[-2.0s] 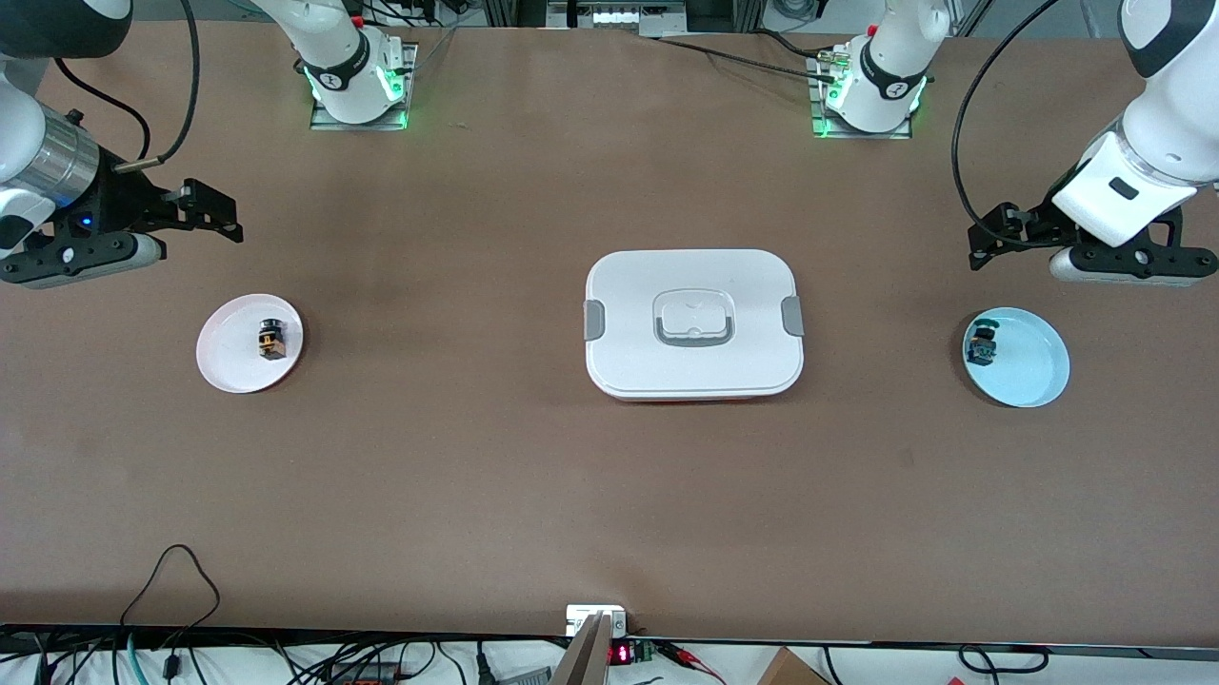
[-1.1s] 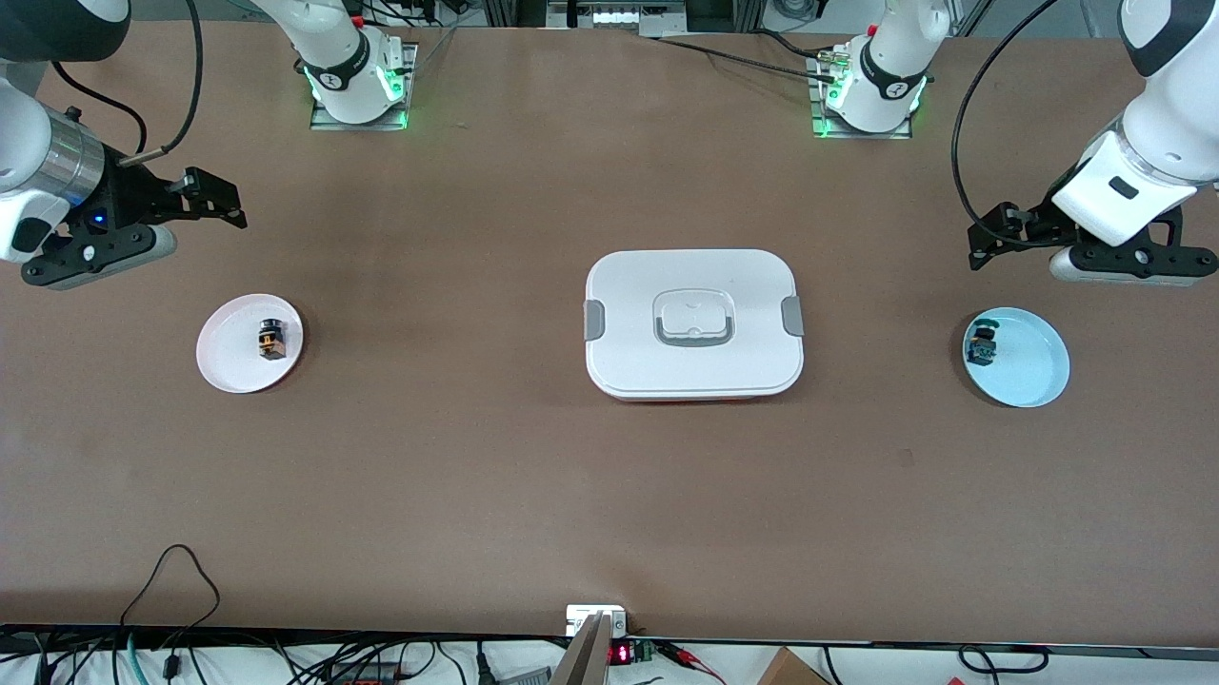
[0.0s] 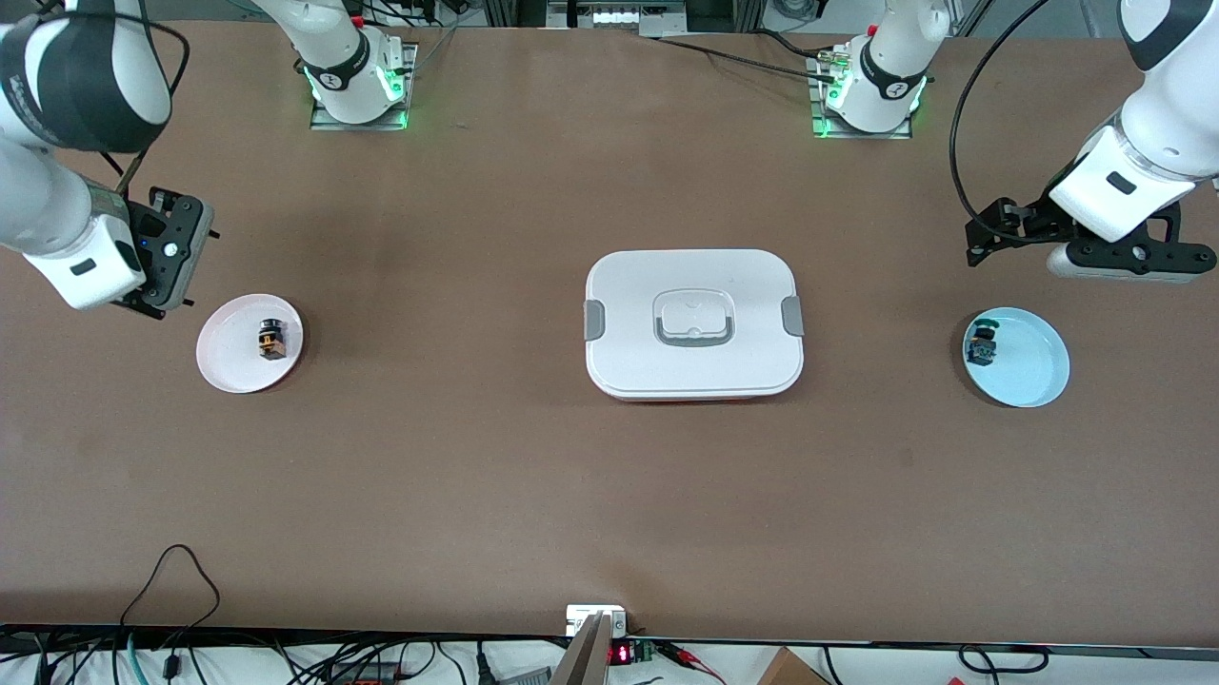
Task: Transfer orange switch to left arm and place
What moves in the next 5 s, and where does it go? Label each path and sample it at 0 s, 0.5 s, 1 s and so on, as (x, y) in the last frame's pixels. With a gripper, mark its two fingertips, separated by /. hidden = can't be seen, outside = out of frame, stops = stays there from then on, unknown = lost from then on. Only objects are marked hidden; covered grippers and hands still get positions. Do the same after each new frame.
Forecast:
robot's right gripper: (186, 299)/(210, 238) (205, 325)/(209, 266) (234, 331)/(237, 278) (254, 347)/(248, 298) (264, 354)/(254, 307) (271, 358)/(261, 313) (268, 358)/(263, 312) (268, 358)/(263, 312) (273, 362)/(268, 316) stops

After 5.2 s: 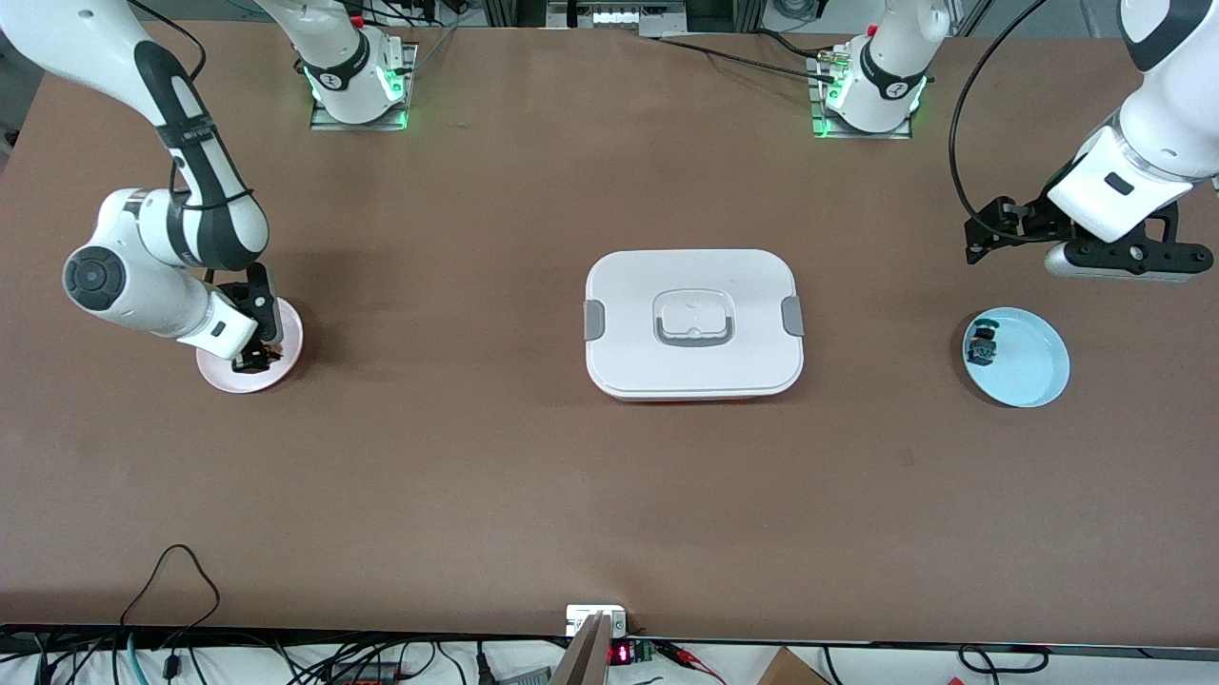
orange and black switch: (270, 341) (311, 330) (419, 294) (538, 262) (622, 252) (647, 250) (653, 254) (653, 259) (656, 261) (668, 267) (680, 272)
robot's left gripper: (970, 258)/(1044, 262) (970, 258)/(1044, 262) (948, 238)/(1017, 245) (872, 209)/(923, 226) (794, 228)/(814, 240) (721, 259)/(718, 271) (683, 241)/(677, 261) (646, 233)/(644, 244) (650, 238)/(648, 248) (652, 239)/(649, 249) (669, 247)/(667, 257)
robot's right gripper: (271, 357)/(264, 320) (314, 344)/(306, 304) (436, 309)/(429, 265) (548, 284)/(543, 234) (630, 273)/(631, 217) (658, 275)/(660, 218) (659, 278)/(662, 221) (659, 282)/(663, 226) (660, 284)/(664, 228) (662, 286)/(666, 230) (648, 300)/(653, 227)

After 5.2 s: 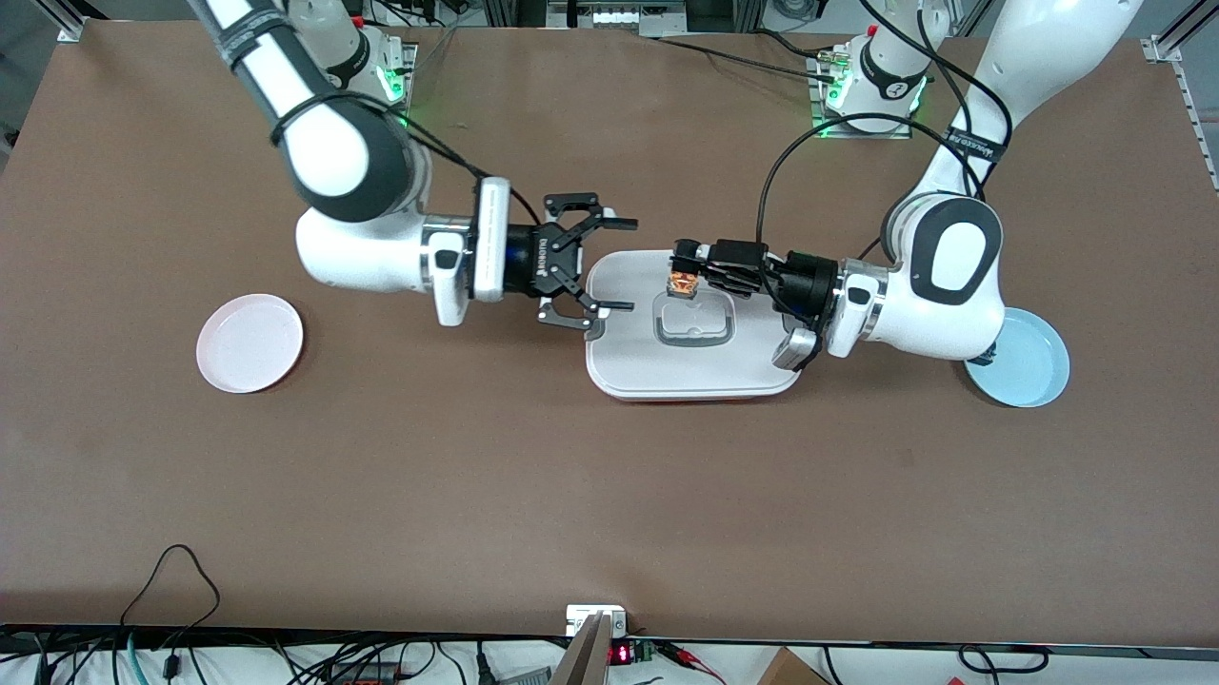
orange and black switch: (684, 274) (743, 283) (825, 292) (888, 299) hidden hidden hidden hidden hidden hidden hidden
robot's left gripper: (677, 249)/(677, 259) (722, 260)/(729, 273) (833, 263)/(845, 280) (927, 302)/(939, 323) (991, 341)/(997, 364) (1053, 352)/(1058, 374) (1039, 355)/(1042, 376) (1032, 352)/(1035, 373) (1033, 345)/(1040, 393) (1030, 320)/(1055, 375) (965, 282)/(1012, 327)
robot's right gripper: (634, 302)/(638, 227) (548, 304)/(541, 226) (432, 269)/(410, 197) (307, 254)/(285, 185) (182, 245)/(186, 176) (126, 205)/(169, 147) (145, 197)/(206, 154) (147, 202)/(216, 181) (152, 213)/(224, 203) (168, 208)/(242, 204) (162, 209)/(237, 206)

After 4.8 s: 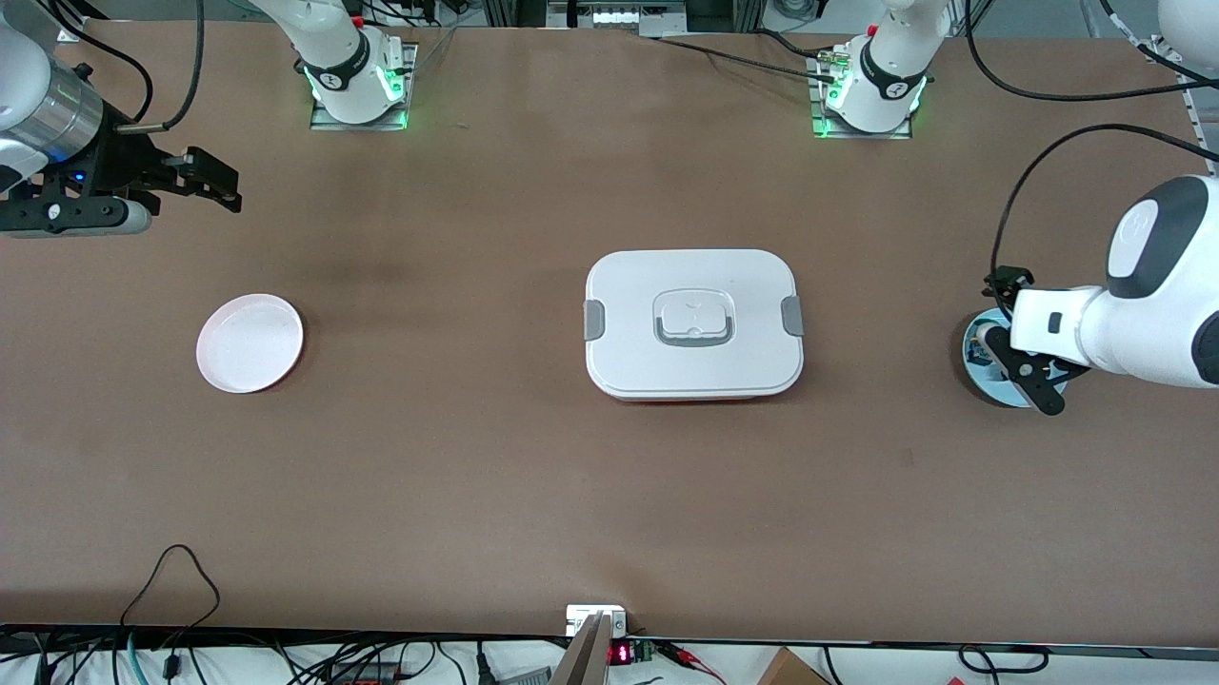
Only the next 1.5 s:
robot's left gripper: (988, 290)/(1028, 338) (948, 287)/(1010, 320) (983, 263)/(1056, 276) (972, 250)/(1043, 263)

